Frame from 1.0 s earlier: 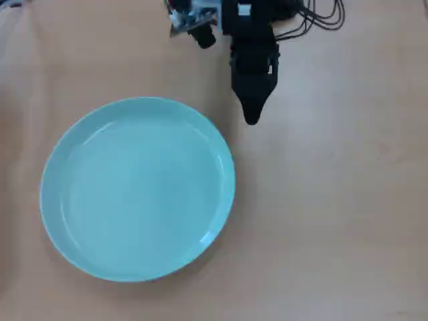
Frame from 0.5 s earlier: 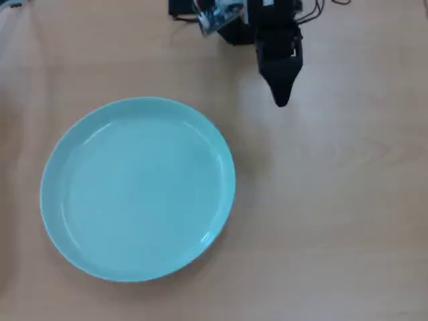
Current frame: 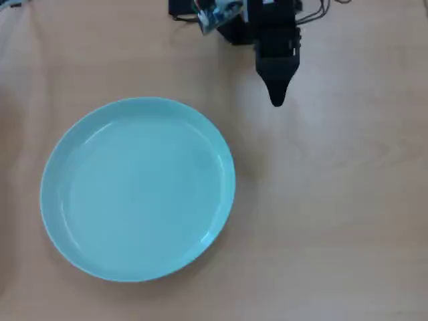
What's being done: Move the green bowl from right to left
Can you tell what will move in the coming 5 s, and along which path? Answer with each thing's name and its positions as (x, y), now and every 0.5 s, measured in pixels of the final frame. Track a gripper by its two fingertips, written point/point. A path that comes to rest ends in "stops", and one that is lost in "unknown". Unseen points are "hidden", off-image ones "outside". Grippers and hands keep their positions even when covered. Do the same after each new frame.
light green bowl: (138, 189) (138, 189) (138, 189) (138, 189) (138, 189) (138, 189) (138, 189) (138, 189) (139, 192) (183, 206) (256, 227)
gripper: (279, 103)/(279, 94) (255, 89)/(261, 78) (207, 95)/(217, 83) (177, 93)/(190, 80) (170, 103)/(182, 90) (166, 110)/(178, 97) (166, 116)/(177, 103) (170, 106)/(170, 106) (171, 112)/(171, 112) (191, 124)/(191, 124) (244, 138)/(244, 138)

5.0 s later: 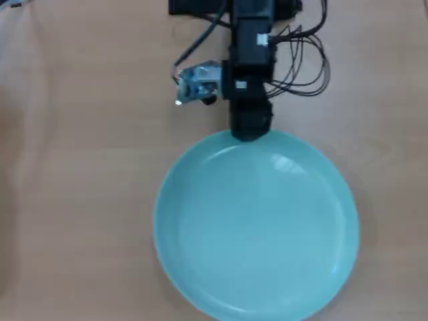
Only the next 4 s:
light green bowl: (256, 227) (335, 211) (385, 187) (404, 171) (407, 168) (399, 168) (393, 166) stops
gripper: (244, 138)/(244, 138) (301, 132)/(301, 132) (336, 116)/(336, 116) (354, 103)/(354, 103) (349, 106)/(349, 106) (338, 108)/(338, 108) (340, 116)/(325, 91) (360, 119)/(335, 84) (277, 98)/(263, 69)

